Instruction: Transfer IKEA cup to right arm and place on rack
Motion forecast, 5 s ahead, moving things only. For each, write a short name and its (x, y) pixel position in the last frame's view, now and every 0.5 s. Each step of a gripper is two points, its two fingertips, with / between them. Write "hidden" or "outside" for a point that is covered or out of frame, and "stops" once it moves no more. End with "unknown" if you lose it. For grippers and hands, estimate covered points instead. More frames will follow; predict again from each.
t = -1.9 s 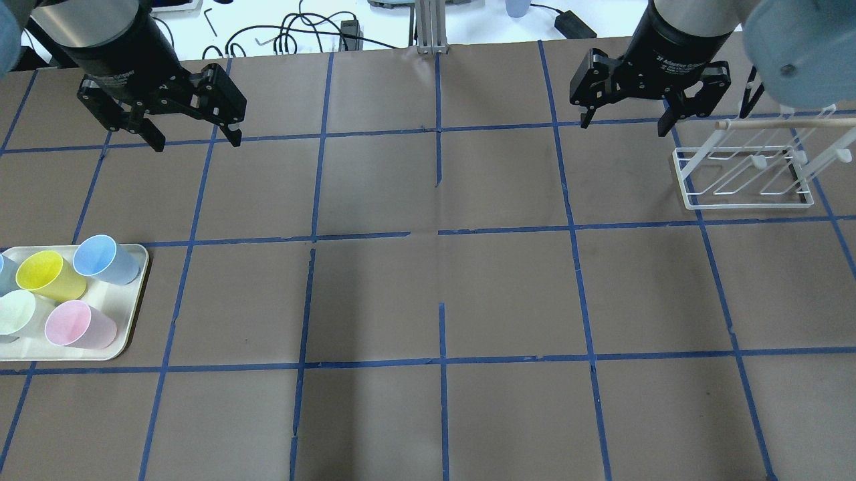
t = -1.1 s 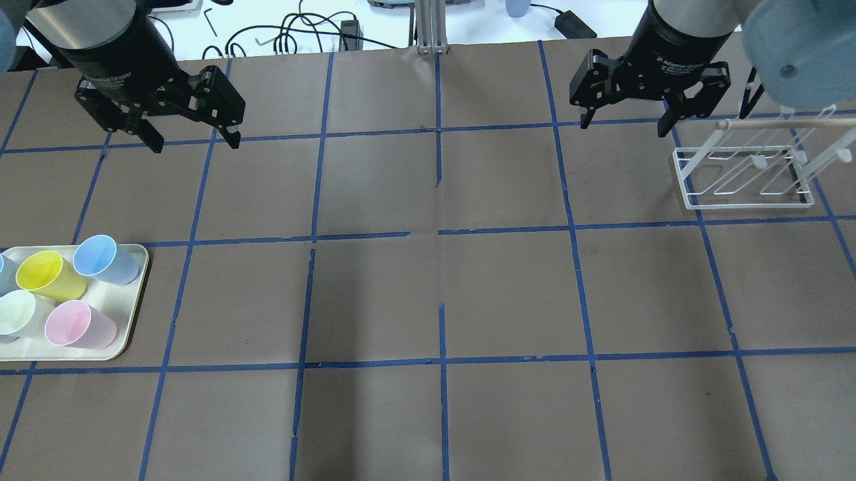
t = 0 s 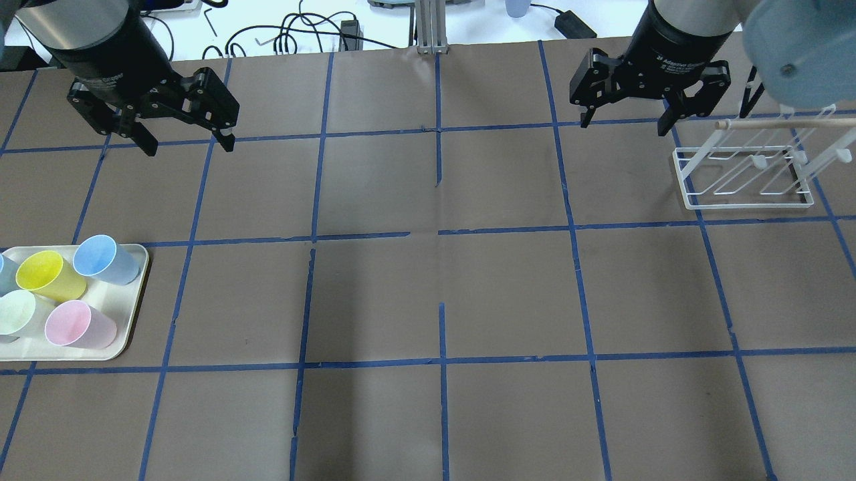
yellow plastic cup: (51, 275) (51, 275) (51, 275) (51, 275) (51, 275) (51, 275) (50, 275) (49, 274) (52, 273) (45, 268) (36, 238)
robot's left gripper: (131, 157)/(200, 152) (57, 168)/(115, 170) (22, 180)/(64, 192) (13, 199)/(38, 221) (17, 225)/(36, 250) (28, 238)/(45, 265) (35, 246)/(51, 272) (44, 253)/(53, 269) (51, 260)/(55, 267) (43, 258)/(43, 259) (31, 229)/(32, 230)

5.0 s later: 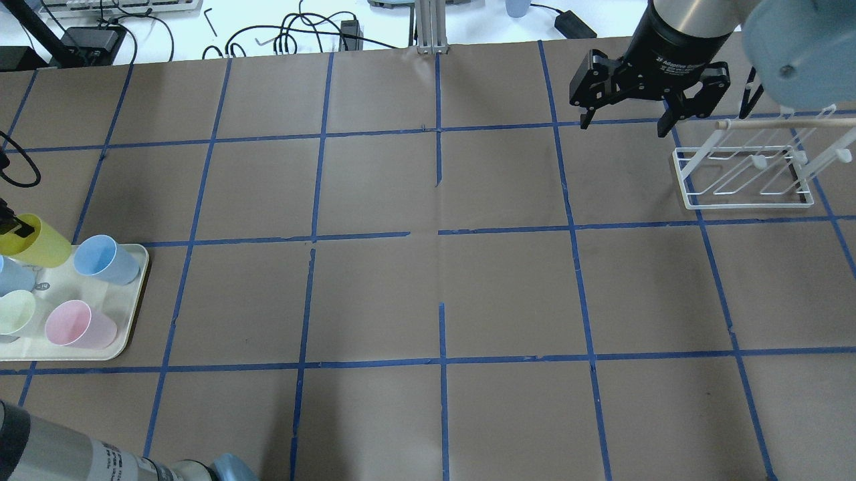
yellow plastic cup: (35, 242) (58, 184) (166, 131) (225, 102) (357, 71) (439, 64) (485, 59) (498, 54) (508, 53) (517, 51) (515, 50)
robot's left gripper: (31, 233)/(32, 234) (53, 174)/(54, 175) (161, 132)/(161, 132) (254, 98)/(254, 97) (363, 83)/(363, 82) (461, 85)/(461, 84) (482, 78)/(482, 76) (500, 70)/(500, 68) (514, 69)/(514, 67) stops
robot's right gripper: (587, 123)/(657, 131) (587, 123)/(657, 131) (596, 119)/(665, 129) (634, 114)/(699, 136) (648, 111)/(700, 155) (631, 91)/(667, 155) (611, 48)/(631, 128) outside/(599, 86) outside/(562, 70) outside/(548, 76) outside/(540, 81)

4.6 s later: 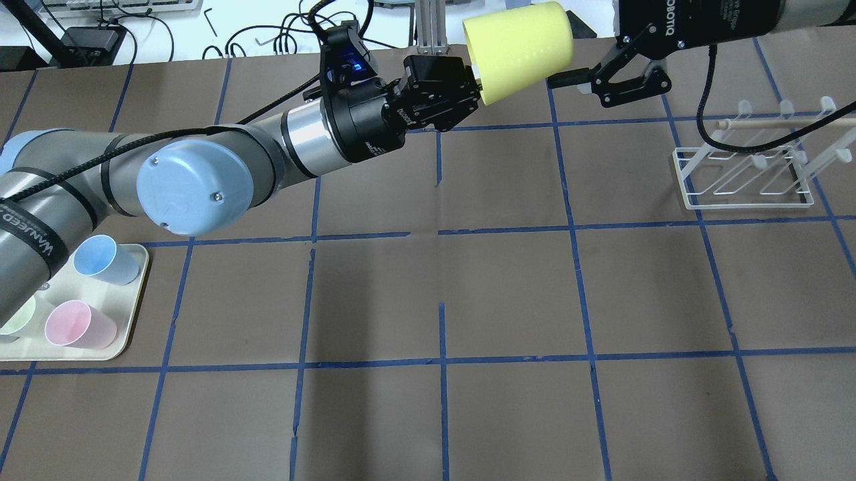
yellow plastic cup: (518, 51) (515, 50) (512, 49) (510, 48) (538, 68) (568, 89) (639, 110) (707, 129) (754, 127) (773, 140) (760, 155)
robot's left gripper: (516, 69)/(516, 67) (516, 72)/(516, 71) (516, 73)/(516, 71) (513, 85)/(506, 53) (489, 77)/(480, 42) (443, 81)/(432, 44) (385, 115)/(381, 84) (328, 181)/(338, 165) (257, 211)/(286, 209) (204, 175)/(250, 184) (203, 151)/(263, 165)
robot's right gripper: outside/(546, 77) outside/(539, 81) (521, 1)/(532, 73) (521, 4)/(531, 71) (530, 9)/(543, 73) (573, 51)/(595, 99) (635, 94)/(671, 120) (697, 107)/(742, 116) (742, 109)/(788, 108) (762, 126)/(806, 124) (751, 140)/(793, 138)

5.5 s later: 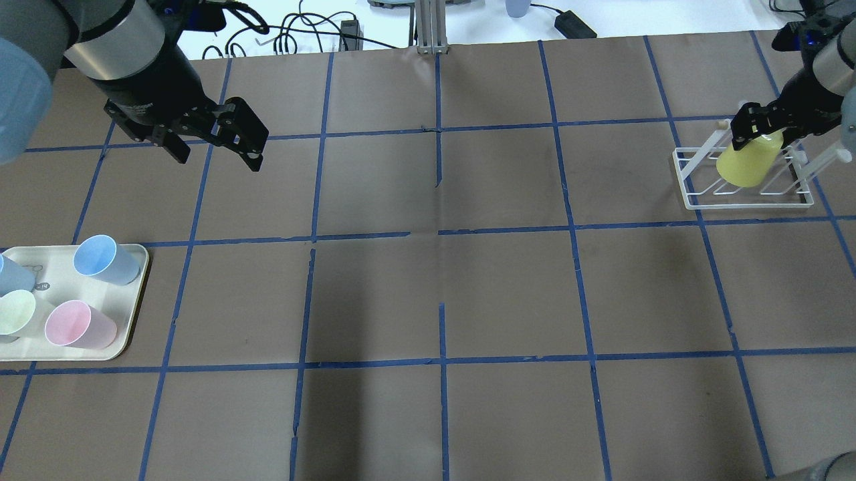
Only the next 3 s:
yellow plastic cup: (749, 159) (741, 174) stops
robot's left gripper: (191, 159)/(257, 166) (194, 160)/(260, 163) (181, 158)/(248, 160) (162, 160)/(231, 157) stops
robot's right gripper: (740, 142)/(780, 141) (733, 141)/(789, 138) (754, 121)/(816, 118) (788, 106)/outside (771, 119)/(847, 116) (652, 121)/(725, 115) (598, 121)/(671, 119)

